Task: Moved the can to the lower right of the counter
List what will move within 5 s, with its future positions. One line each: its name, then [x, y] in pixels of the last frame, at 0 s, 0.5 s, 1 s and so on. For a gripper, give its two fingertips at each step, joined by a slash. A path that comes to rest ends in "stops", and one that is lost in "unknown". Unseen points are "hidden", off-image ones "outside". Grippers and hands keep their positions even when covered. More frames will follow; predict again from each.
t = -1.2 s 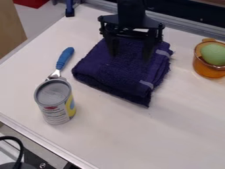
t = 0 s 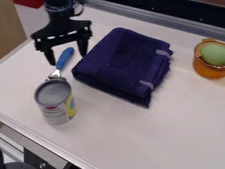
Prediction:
tin can: [55, 101] [55, 101] [55, 101] [55, 101] [56, 101] [61, 102] [79, 105] [106, 113] [135, 121] [166, 129] [181, 132]
black robot gripper: [53, 65]/[84, 56] [29, 73]/[59, 60] [19, 85]/[45, 69] [22, 94]/[45, 73] [29, 99]/[51, 78] [38, 104]/[60, 83] [58, 110]/[76, 87] [85, 119]/[99, 94] [113, 129]/[125, 102] [143, 138]/[154, 110] [159, 142]/[168, 114]

